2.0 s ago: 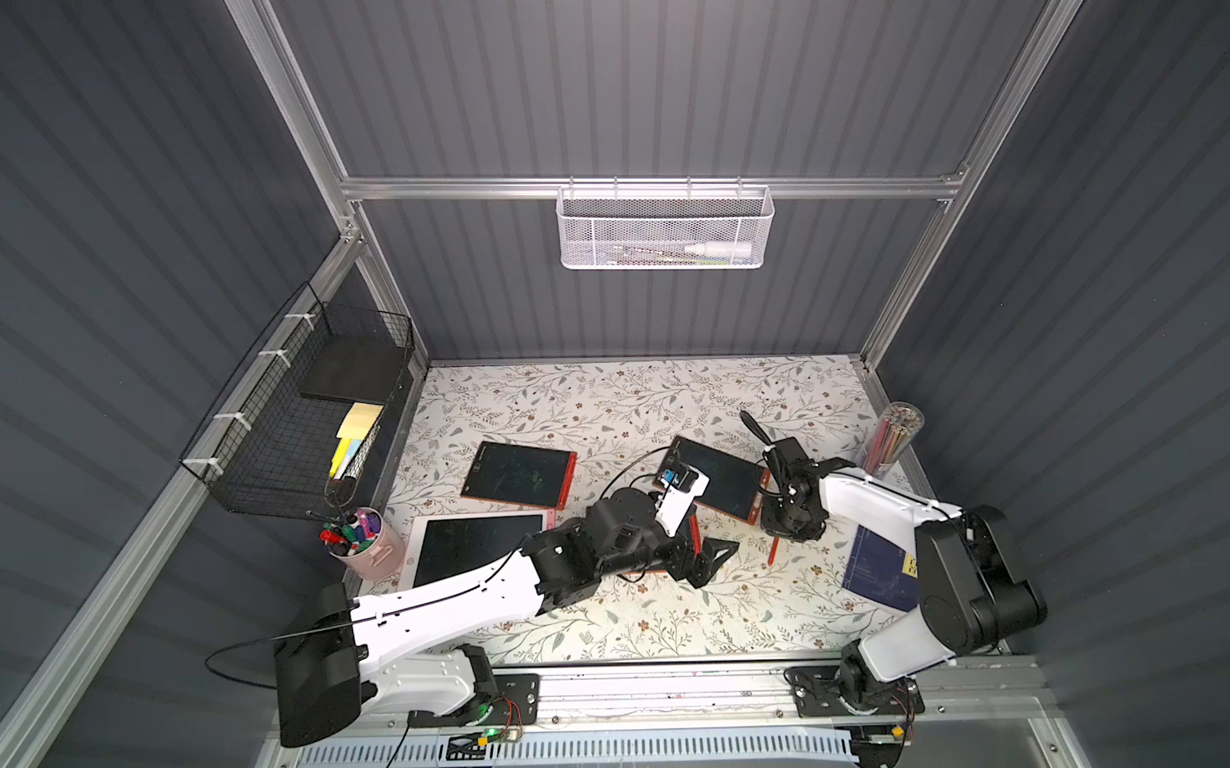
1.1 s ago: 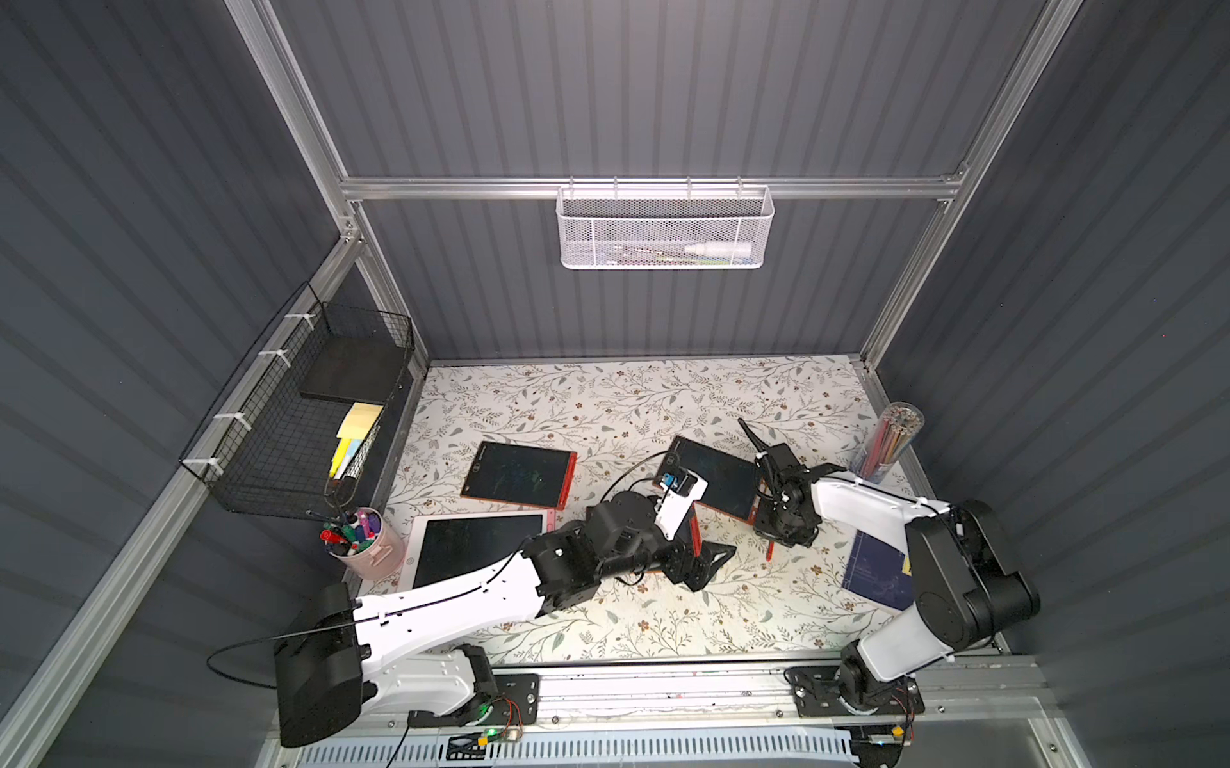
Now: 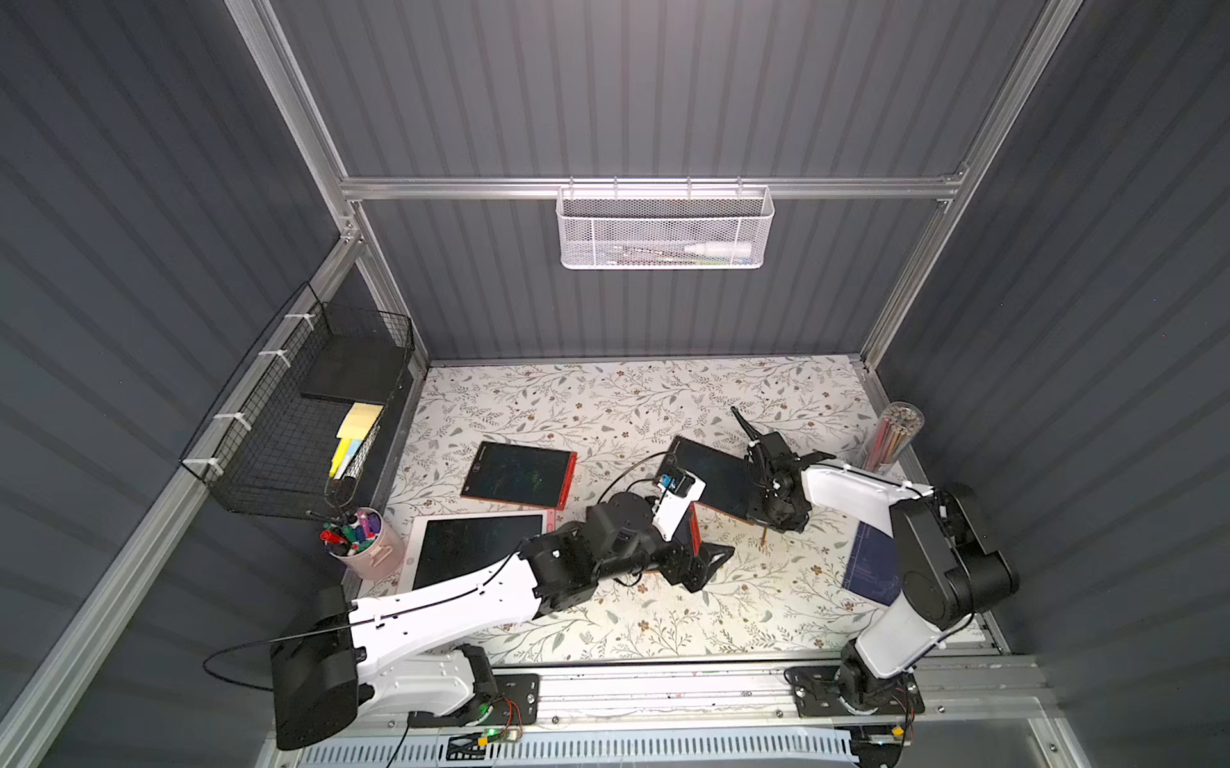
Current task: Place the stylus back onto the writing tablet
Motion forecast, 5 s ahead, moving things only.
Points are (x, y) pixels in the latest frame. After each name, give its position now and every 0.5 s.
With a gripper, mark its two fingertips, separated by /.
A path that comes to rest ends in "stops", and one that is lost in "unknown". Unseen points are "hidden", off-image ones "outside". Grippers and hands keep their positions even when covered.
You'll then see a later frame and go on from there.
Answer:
red stylus: (767, 522) (769, 516) (766, 499) stops
right gripper: (761, 520)/(773, 524) (763, 515)/(775, 518) (760, 496)/(771, 500) (755, 493)/(767, 497) (758, 485)/(769, 489) (761, 474)/(773, 478) (762, 469)/(774, 473) stops

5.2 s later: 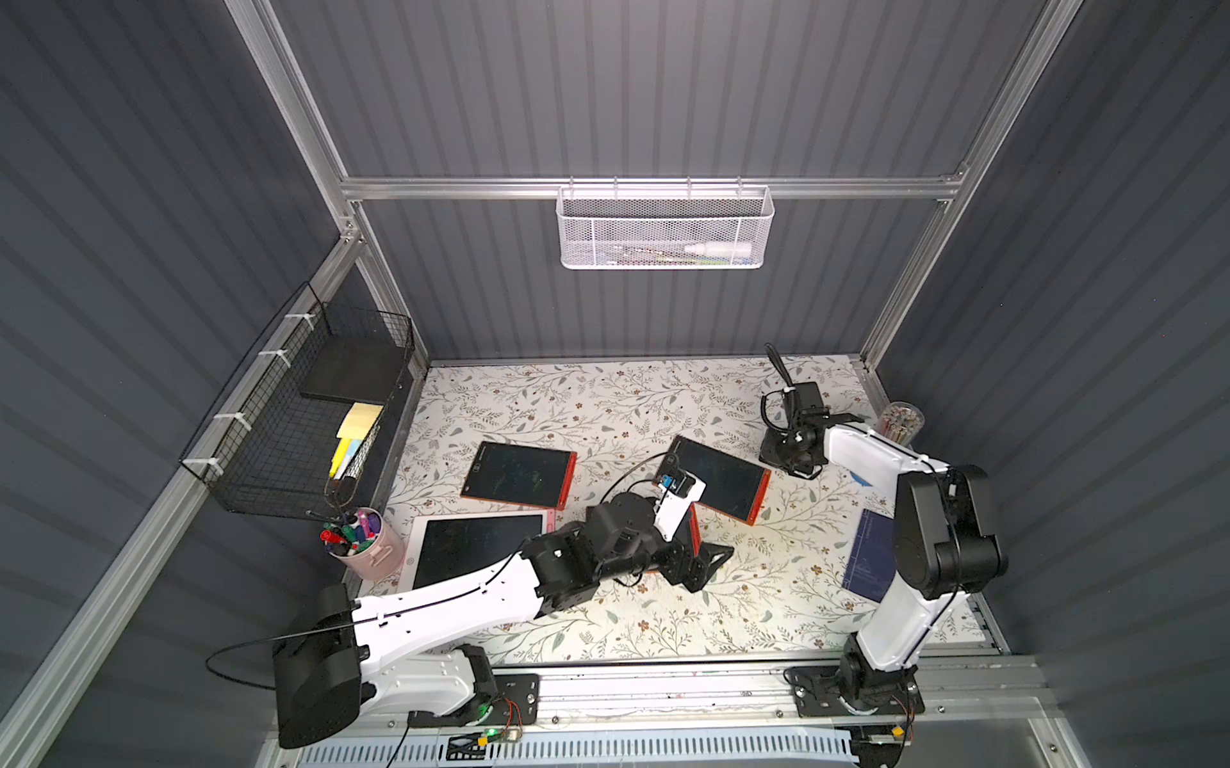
left gripper: (734, 549)/(696, 589) (734, 549)/(696, 589) (734, 549)/(696, 589) (734, 549)/(696, 589) (734, 549)/(696, 589) (733, 549)/(696, 589) (732, 549)/(696, 589) (732, 549)/(696, 589) (732, 549)/(696, 589) (725, 529)/(693, 572) (668, 450)/(655, 505)
right gripper: (765, 461)/(776, 465) (755, 482)/(767, 486) (751, 488)/(763, 492) (750, 488)/(761, 492) (749, 488)/(760, 492) (748, 486)/(759, 491) (747, 483)/(759, 489) (746, 486)/(757, 492) (742, 484)/(753, 490) (734, 473)/(746, 479) (742, 458)/(759, 467)

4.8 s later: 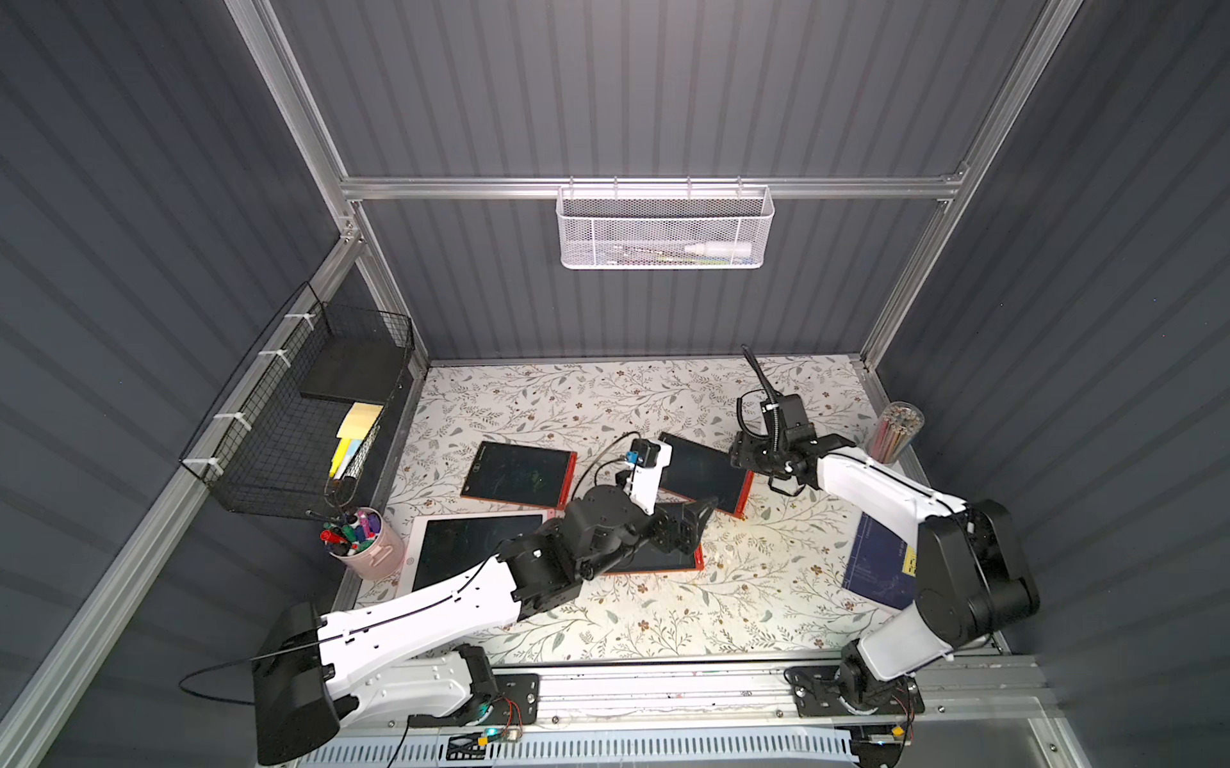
left gripper: (715, 501)/(690, 549) (610, 422)/(610, 479) (525, 412)/(539, 467) (500, 414)/(514, 467) (503, 412)/(513, 465) (500, 412)/(511, 465) (508, 420)/(516, 471) stops
right gripper: (730, 461)/(744, 467) (757, 464)/(775, 474) (776, 482)/(797, 492) (780, 490)/(799, 501) (774, 483)/(796, 495) (769, 482)/(790, 493) (777, 480)/(798, 492) (789, 479)/(808, 492) (780, 484)/(801, 495) (784, 496)/(803, 508) (782, 479)/(803, 491)

